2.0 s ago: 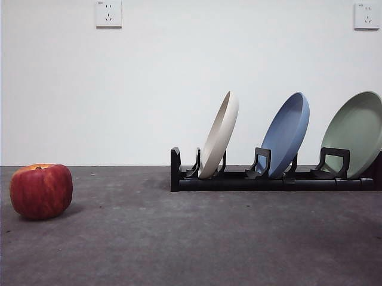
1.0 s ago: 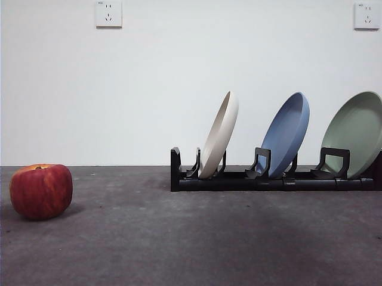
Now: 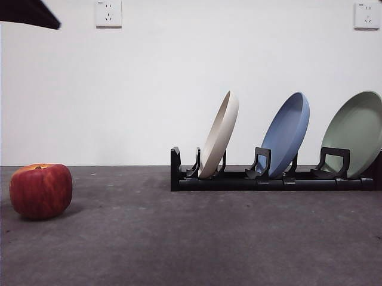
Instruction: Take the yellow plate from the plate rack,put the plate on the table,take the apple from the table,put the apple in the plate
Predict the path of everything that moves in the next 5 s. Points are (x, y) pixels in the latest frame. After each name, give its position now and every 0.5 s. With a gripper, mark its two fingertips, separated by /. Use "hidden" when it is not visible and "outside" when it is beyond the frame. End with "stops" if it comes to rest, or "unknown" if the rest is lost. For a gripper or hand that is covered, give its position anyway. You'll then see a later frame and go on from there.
pale yellow plate: (218, 135) (218, 135) (218, 135) (218, 135) (218, 135) (219, 135) (221, 119) (224, 72) (198, 7) hidden (131, 35)
left gripper: (58, 28)/(60, 25) (151, 51)/(153, 48) (188, 73)/(208, 55) (205, 111)/(237, 90) (220, 118)/(242, 106) (232, 112)/(239, 108) (234, 92)/(237, 89) (234, 46)/(238, 44) outside outside outside
right gripper: outside (360, 38)/(363, 41) (363, 42)/(365, 45) (364, 46)/(366, 49) (367, 50)/(370, 53) (368, 51)/(371, 54) (370, 52)/(373, 55) (373, 54)/(376, 57) (374, 55)/(377, 58) (374, 56)/(375, 59) (338, 52)/(341, 55)

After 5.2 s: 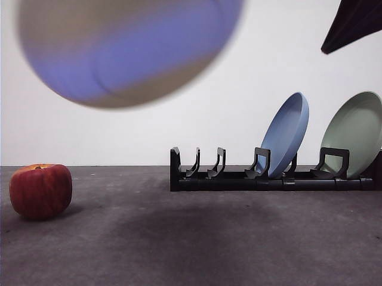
pale yellow plate: (131, 35) (176, 145) (177, 213) (177, 233) stops
red apple: (41, 191) (41, 191) (41, 191) (41, 191) (41, 191) (41, 191) (41, 191) (41, 191) (41, 191) (45, 186) (77, 121)
left gripper: outside (192, 142)/(192, 151) (199, 220)/(201, 230) (176, 207)/(208, 273) outside outside outside outside outside outside outside
right gripper: (322, 49)/(325, 53) (364, 98)/(369, 101) (369, 100)/(374, 103) (374, 102)/(378, 105) (300, 75)/(308, 83) (170, 46)/(204, 73) (47, 71)/(123, 114) (14, 136)/(89, 154) (0, 188)/(74, 187) (6, 204)/(77, 199) (42, 134)/(102, 140)

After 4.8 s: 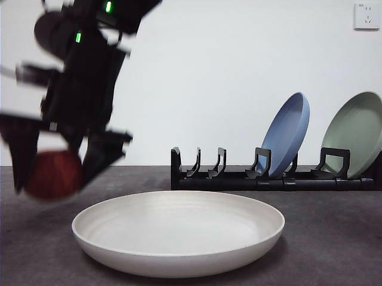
red apple: (53, 175) (119, 32) (164, 144) (181, 196) (178, 206) stops
right gripper: (18, 192)/(79, 188) (84, 40)/(142, 63) (129, 168)/(195, 159) (146, 221)/(212, 206) (137, 216)/(211, 203) (138, 201)/(213, 198) outside outside outside outside outside

